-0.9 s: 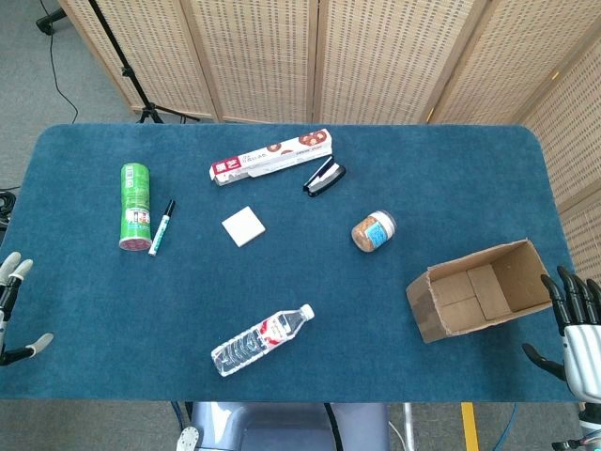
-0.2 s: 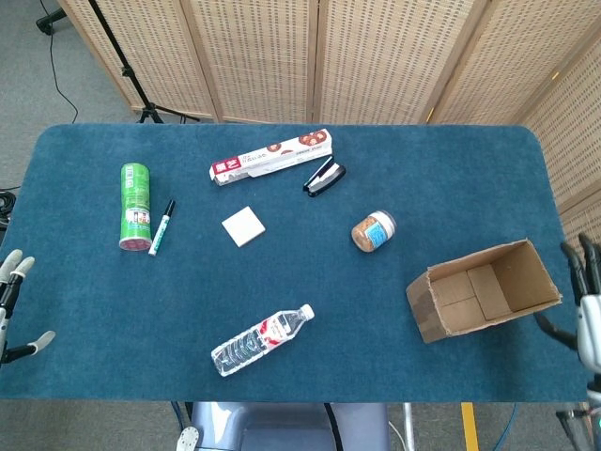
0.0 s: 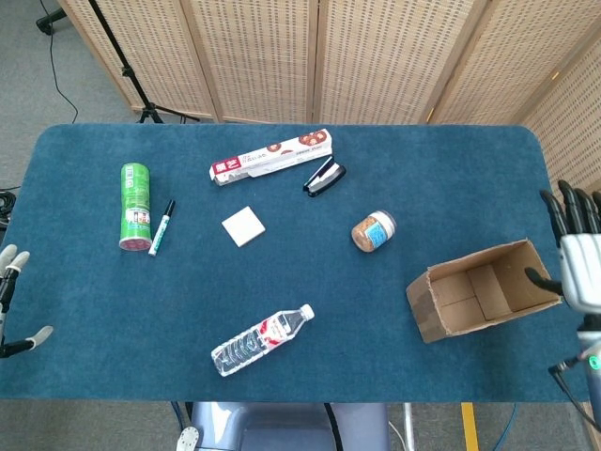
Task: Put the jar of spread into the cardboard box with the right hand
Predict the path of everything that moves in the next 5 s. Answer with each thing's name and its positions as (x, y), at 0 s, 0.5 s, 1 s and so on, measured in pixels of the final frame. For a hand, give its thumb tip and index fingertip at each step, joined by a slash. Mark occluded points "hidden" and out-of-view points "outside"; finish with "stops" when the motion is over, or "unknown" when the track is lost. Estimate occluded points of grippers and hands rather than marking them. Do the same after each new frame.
jar of brown spread with blue label: (374, 231) (374, 231) (374, 231) (374, 231) (376, 233) (379, 220) (439, 218) (477, 265) (490, 277) (489, 283) (485, 289)
left robot hand: (51, 329)/(27, 254) (45, 323)/(19, 248) (43, 318)/(15, 245) (45, 316)/(18, 243) (46, 317)/(20, 245) (49, 318)/(25, 245) (49, 320)/(25, 246) (51, 322)/(28, 248) (49, 322)/(26, 248) stops
right robot hand: (527, 270)/(543, 193) (427, 222)/(404, 151) (382, 221)/(366, 179) (372, 232)/(354, 199) (382, 240)/(362, 209) (396, 233)/(371, 194) (460, 233)/(434, 190) (500, 280)/(472, 237) (513, 293)/(488, 248) (511, 301)/(495, 248) (507, 309)/(500, 247)

